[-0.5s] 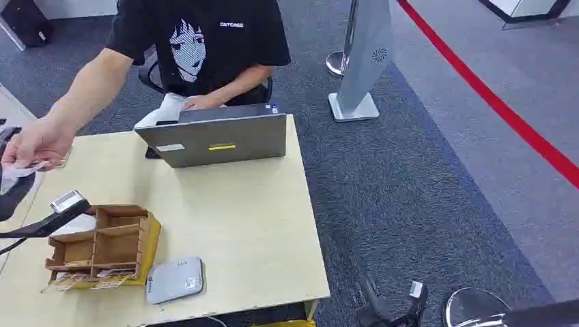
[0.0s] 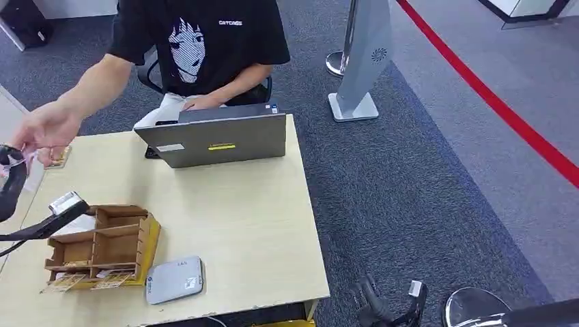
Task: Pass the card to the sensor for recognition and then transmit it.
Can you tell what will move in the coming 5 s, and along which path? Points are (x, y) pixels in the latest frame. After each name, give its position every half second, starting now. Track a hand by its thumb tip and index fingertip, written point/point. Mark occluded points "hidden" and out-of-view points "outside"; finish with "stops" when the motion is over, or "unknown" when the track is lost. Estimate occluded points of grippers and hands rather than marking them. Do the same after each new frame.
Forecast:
white card: (15, 164) (66, 220) (116, 275) (141, 269) (169, 268) (150, 221) (132, 180) (116, 154) (89, 152) (77, 154) (77, 154)
left robot hand: (17, 161)/(11, 149) (69, 218)/(63, 207) (121, 275)/(115, 266) (153, 266)/(147, 257) (181, 269)/(175, 258) (164, 222)/(160, 212) (142, 182)/(138, 173) (127, 185)/(113, 155) (120, 221)/(87, 174) (125, 273)/(107, 216) (123, 296)/(120, 238)
human hand on the left: (16, 150)/(25, 170) (55, 147)/(55, 159) (94, 145)/(84, 148) (93, 145)/(83, 148) (93, 145)/(83, 148) (85, 141)/(74, 143) (109, 147)/(90, 150) (117, 144)/(98, 151) (94, 143)/(82, 146) (85, 141)/(77, 143) (98, 131)/(91, 133)
human hand on the right: (185, 101)/(178, 112) (180, 103)/(171, 115) (175, 106)/(163, 118) stops

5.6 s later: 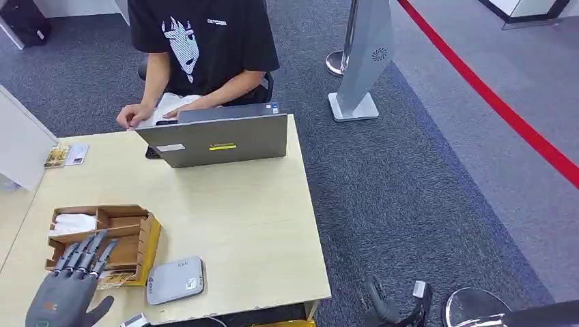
yellow patterned card: (112, 280) (112, 280) (112, 280) (101, 267) (83, 249) (39, 203) (24, 184) (41, 162) (54, 154) stops
left robot hand: (110, 299)/(115, 241) (111, 302)/(112, 243) (110, 303)/(109, 246) (93, 280)/(92, 252) (70, 257)/(74, 240) (24, 209)/(29, 195) (7, 196)/(11, 179) outside outside outside outside
human hand on the left: (132, 124)/(124, 126) (130, 125)/(120, 129) (119, 130)/(100, 141) (109, 186)/(78, 197) (103, 203)/(83, 209) (49, 184)/(29, 188) (26, 175)/(8, 174) (39, 156)/(26, 152) (50, 154)/(41, 149) (55, 162)/(43, 160) (57, 167)/(44, 166)

